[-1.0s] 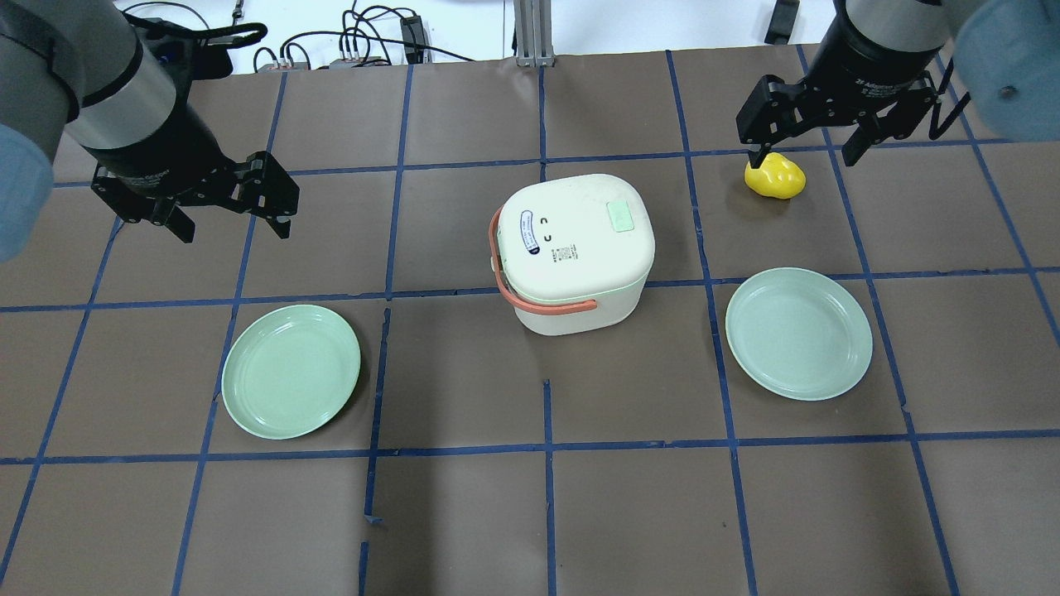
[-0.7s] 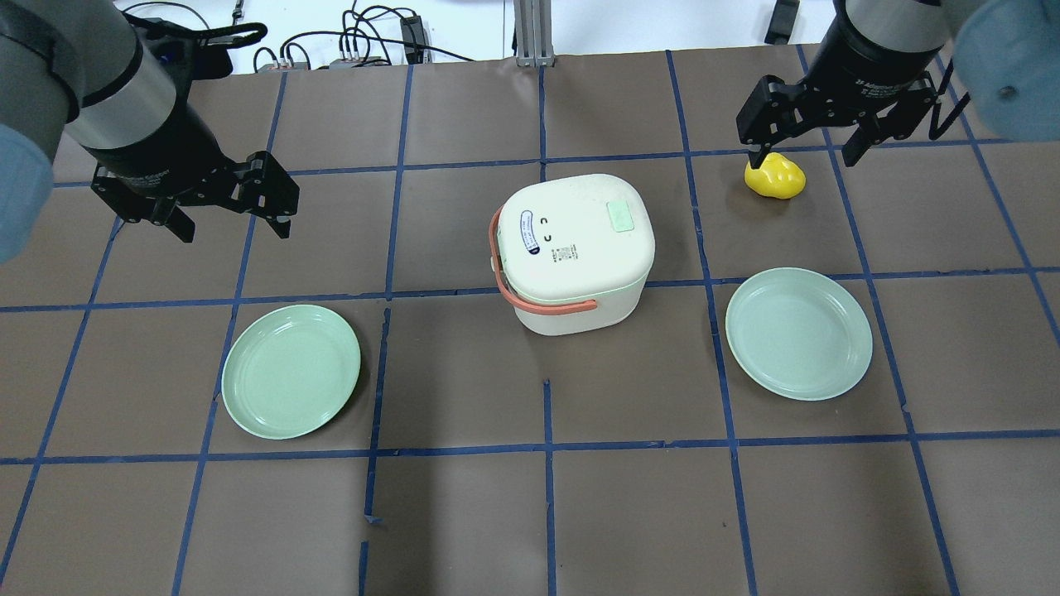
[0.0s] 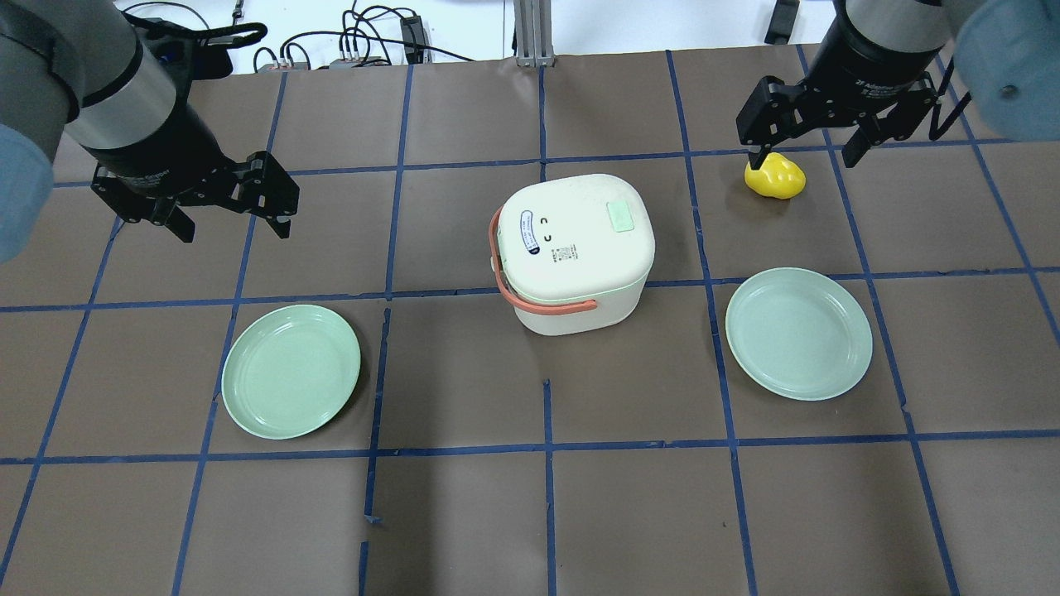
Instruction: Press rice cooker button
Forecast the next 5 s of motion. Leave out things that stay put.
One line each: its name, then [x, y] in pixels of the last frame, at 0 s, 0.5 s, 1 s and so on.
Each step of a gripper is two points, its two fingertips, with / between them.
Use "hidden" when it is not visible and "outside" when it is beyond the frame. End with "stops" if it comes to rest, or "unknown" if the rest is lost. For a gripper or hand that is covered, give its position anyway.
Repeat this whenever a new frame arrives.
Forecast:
robot's right gripper: [756, 161]/[843, 160] [759, 160]/[834, 159] [760, 159]/[771, 159] [678, 174]/[678, 174] [646, 176]/[647, 176] [639, 182]/[639, 182] [630, 187]/[630, 187] [623, 194]/[623, 194] [622, 201]/[622, 201] stops

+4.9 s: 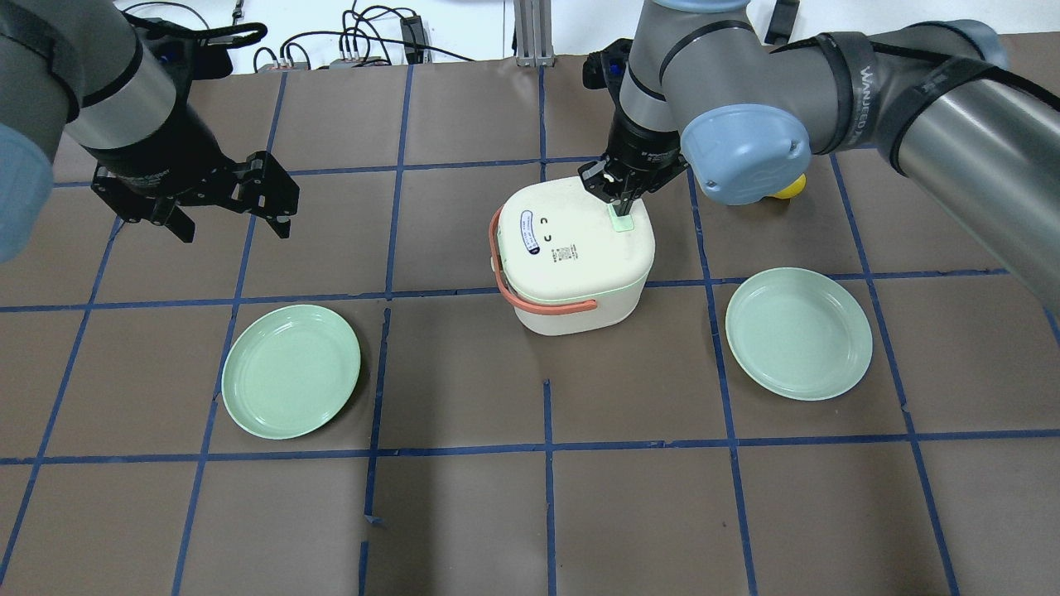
white rice cooker lid: [576, 235] [578, 235] [577, 232] [573, 224] [552, 207] [524, 204] [507, 202] stops
robot's right gripper: [621, 208]/[622, 208] [621, 210]/[621, 210] [622, 203]/[622, 203] [622, 198]/[641, 194] [627, 157]/[698, 144] [674, 124]/[753, 116] [709, 119]/[789, 114] [731, 119]/[812, 112] [719, 120]/[800, 115] stops

